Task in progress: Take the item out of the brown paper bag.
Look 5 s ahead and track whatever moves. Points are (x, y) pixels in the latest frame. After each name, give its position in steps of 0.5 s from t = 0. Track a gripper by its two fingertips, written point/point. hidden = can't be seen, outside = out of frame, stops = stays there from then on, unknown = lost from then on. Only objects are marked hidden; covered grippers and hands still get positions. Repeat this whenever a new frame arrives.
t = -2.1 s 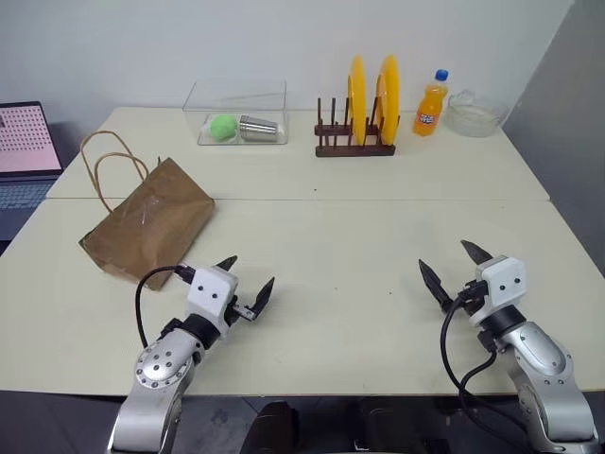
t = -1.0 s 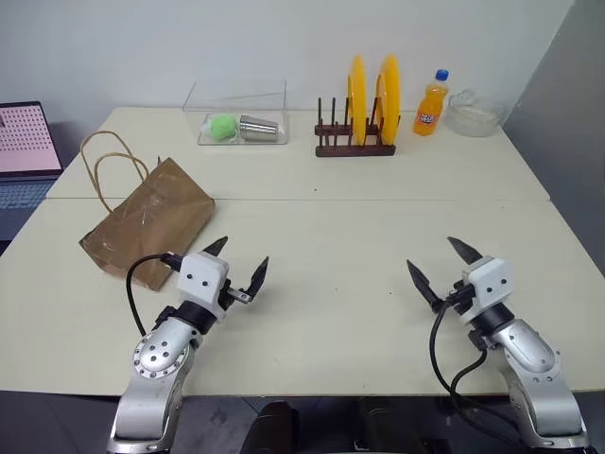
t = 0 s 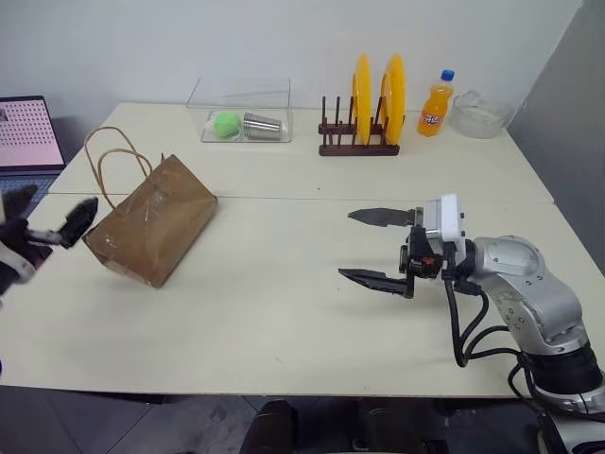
brown paper bag: (147, 219) (147, 219) (145, 218) (167, 209) (246, 198) (293, 196) (308, 197) (317, 196) (317, 200) (313, 204) (305, 206)
left gripper: (37, 185)/(97, 198) (81, 156)/(124, 171) (109, 137)/(128, 147) (160, 113)/(165, 117) (254, 103)/(258, 108) (312, 102)/(316, 108) (333, 106)/(337, 112) (340, 104)/(344, 110) (333, 112)/(338, 127) (309, 119)/(317, 157) (244, 131)/(255, 167)
right gripper: (348, 215)/(338, 270) (350, 218)/(340, 276) (355, 223)/(344, 280) (363, 232)/(350, 287) (382, 247)/(361, 295) (404, 246)/(373, 287) (421, 234)/(382, 272) (425, 231)/(385, 270) (421, 232)/(381, 271) (415, 230)/(375, 270) (402, 208)/(365, 251)

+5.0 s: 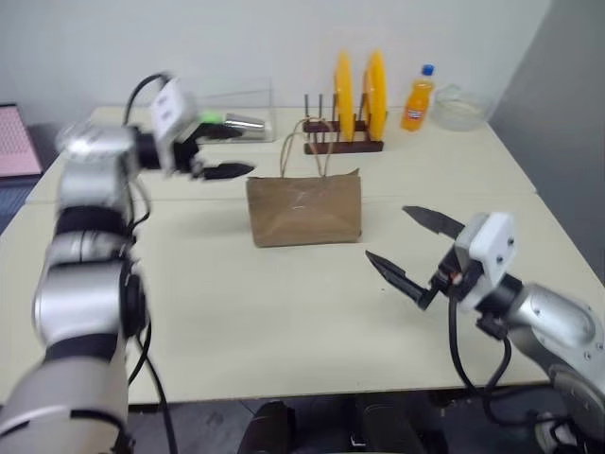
brown paper bag: (305, 206) (317, 206) (312, 208) (311, 216) (312, 245) (314, 273) (319, 272) (319, 272) (319, 272) (319, 268) (320, 246)
left gripper: (244, 131)/(255, 167) (227, 232)/(258, 259) (247, 235)/(282, 263) (244, 253)/(274, 283) (242, 281)/(266, 316) (256, 300)/(274, 309) (289, 336)/(307, 284) (309, 354)/(333, 314) (328, 349)/(347, 324) (342, 322)/(346, 317) (348, 270)/(351, 264)
right gripper: (402, 208)/(365, 251) (381, 173)/(358, 214) (357, 131)/(356, 136) (350, 194)/(354, 194) (348, 229)/(350, 226) (358, 265)/(359, 275) (377, 305)/(373, 344) (381, 302)/(372, 340) (391, 302)/(382, 337) (385, 310)/(378, 334) (349, 338)/(348, 302)

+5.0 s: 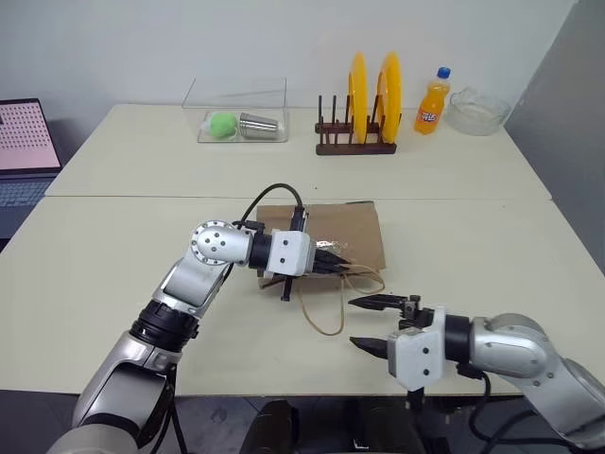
brown paper bag: (320, 246) (322, 244) (328, 248) (324, 250) (325, 247) (327, 244) (327, 242) (327, 241) (327, 240) (322, 236) (320, 231)
cola bottle with red cap: hidden hidden hidden (328, 251) (328, 251) (328, 251) (328, 251) (327, 251) (326, 251) (321, 249) (324, 216)
left gripper: (348, 270)/(351, 264) (349, 256)/(351, 251) (348, 243)/(350, 238) (351, 182)/(353, 178) (351, 187)/(353, 183) (352, 192)/(353, 188) (352, 187)/(354, 183) (354, 181)/(355, 177) (352, 177)/(354, 173) (338, 180)/(340, 176) (332, 182)/(334, 178)
right gripper: (349, 338)/(348, 302) (333, 330)/(329, 305) (330, 332)/(329, 328) (334, 341)/(332, 338) (328, 315)/(330, 298) (321, 281)/(327, 249) (311, 271)/(318, 238) (315, 267)/(321, 237) (319, 264)/(323, 236) (318, 263)/(319, 235) (325, 235)/(328, 194)

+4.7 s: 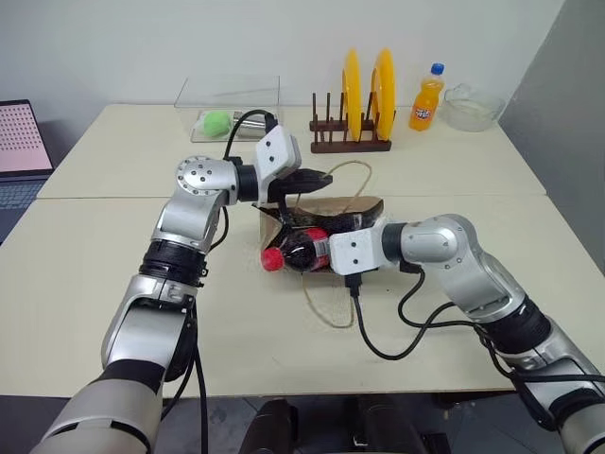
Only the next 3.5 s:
brown paper bag: (320, 235) (320, 229) (320, 229) (320, 229) (320, 228) (321, 223) (316, 215) (314, 209)
cola bottle with red cap: (318, 247) (329, 196) (375, 217) (420, 238) (460, 258) (465, 267) stops
left gripper: (332, 181)/(334, 177) (332, 183)/(334, 179) (334, 181)/(335, 177) (336, 180)/(337, 176) (337, 179)/(339, 175) (332, 161)/(334, 168) (289, 117)/(306, 151) (241, 111)/(273, 146)
right gripper: (318, 262)/(317, 233) (330, 217)/(336, 167) (375, 236)/(378, 193) (421, 256)/(420, 218) (467, 276)/(460, 238) (424, 215)/(391, 241) (415, 193)/(373, 228) (430, 184)/(384, 214)

